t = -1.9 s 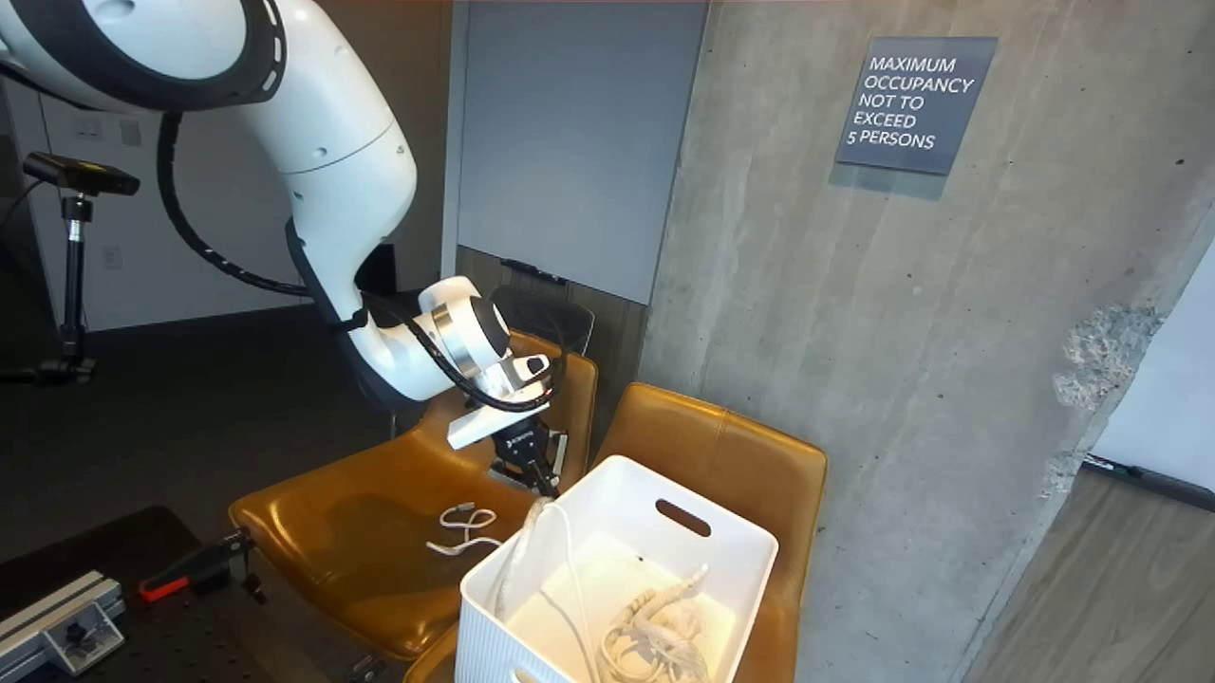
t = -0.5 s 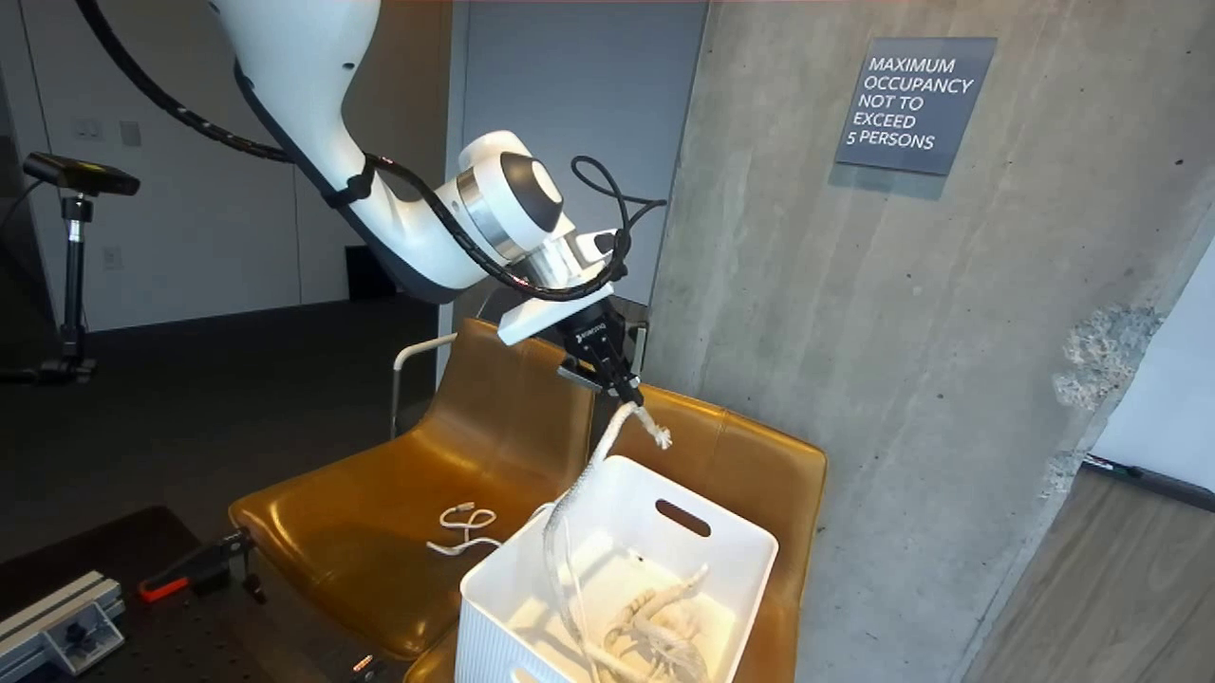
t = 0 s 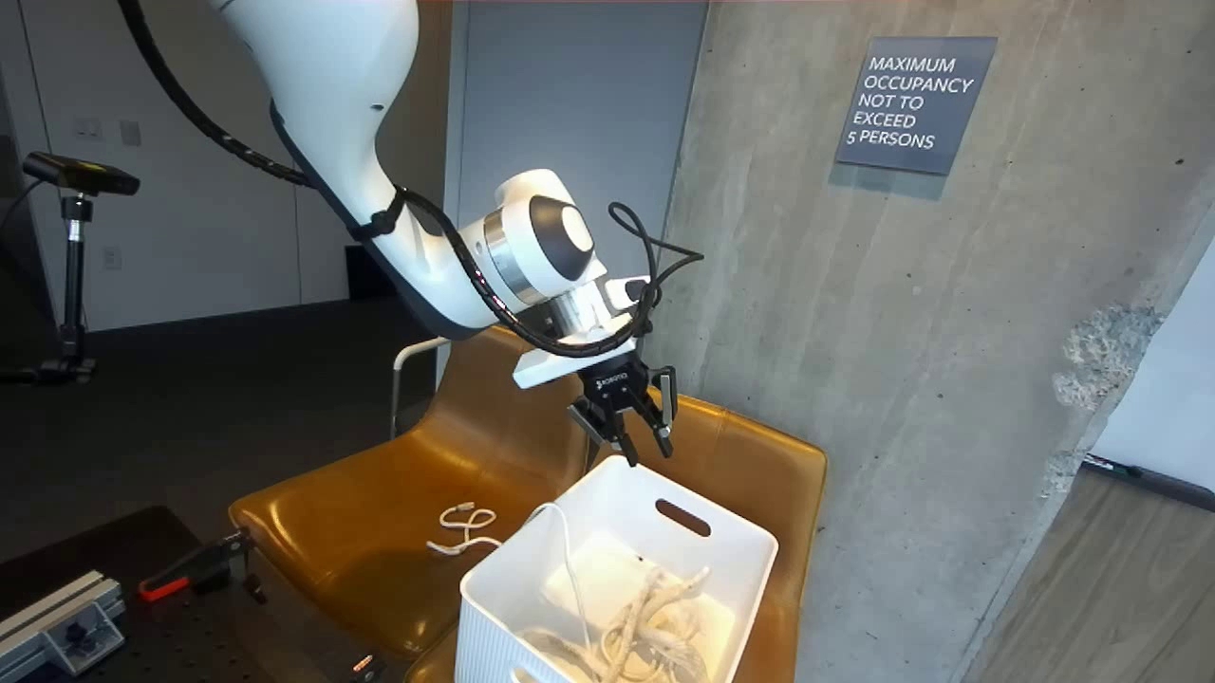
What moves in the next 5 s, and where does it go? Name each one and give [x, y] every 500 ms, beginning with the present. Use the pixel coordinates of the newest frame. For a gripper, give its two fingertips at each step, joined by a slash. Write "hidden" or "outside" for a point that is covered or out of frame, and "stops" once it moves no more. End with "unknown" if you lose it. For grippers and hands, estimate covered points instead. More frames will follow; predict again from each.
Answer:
gripper: [670, 452]/[640, 460] [602, 441]/[544, 458] [490, 425]/[434, 444] [454, 399]/[398, 415] [481, 437]/[428, 451] [506, 492]/[454, 506] [515, 520]/[463, 535] [530, 534]/[478, 549] [537, 544]/[492, 556] [533, 553]/[518, 557] [529, 558]/[527, 558]

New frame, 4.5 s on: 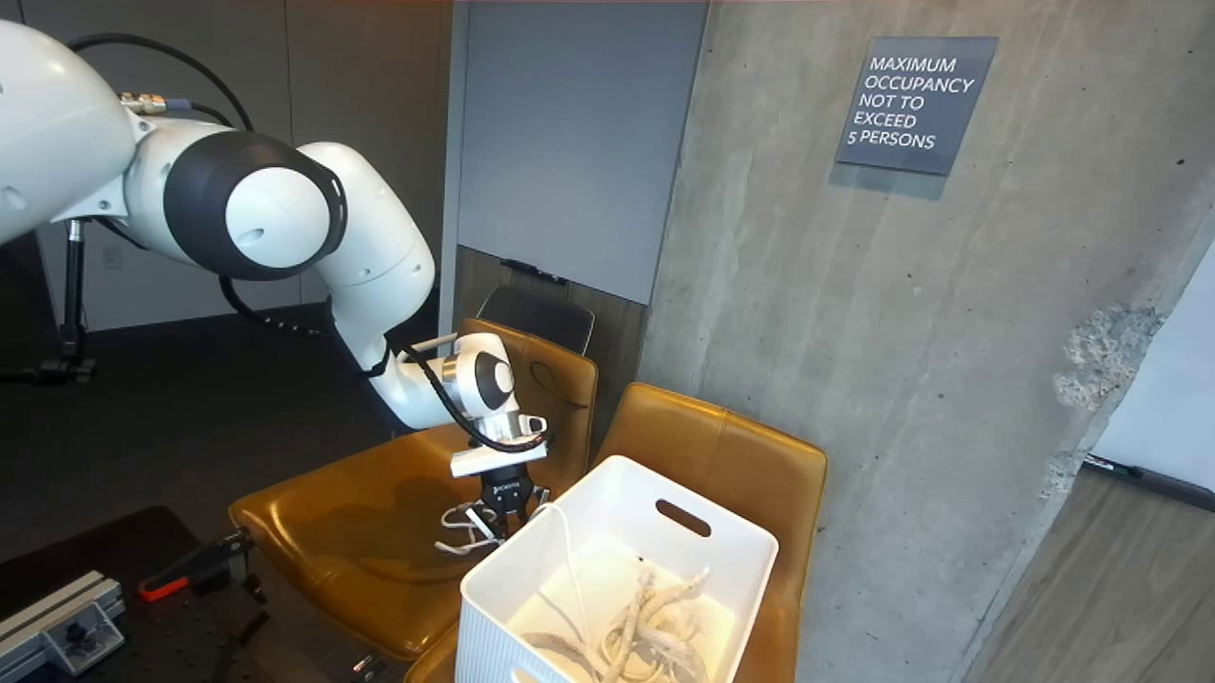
thin white cord: [518, 541] [520, 525] [522, 508] [529, 490] [598, 442] [635, 426] [659, 421] [681, 411] [680, 427] [671, 486] [661, 549]
gripper: [532, 552]/[515, 557] [532, 559]/[530, 559] [486, 516]/[484, 517] [521, 402]/[519, 403] [611, 298]/[608, 298] [705, 277]/[702, 277] [723, 270]/[720, 270] [737, 218]/[734, 218] [737, 243]/[734, 243] [719, 319]/[716, 319] [707, 384]/[701, 383]

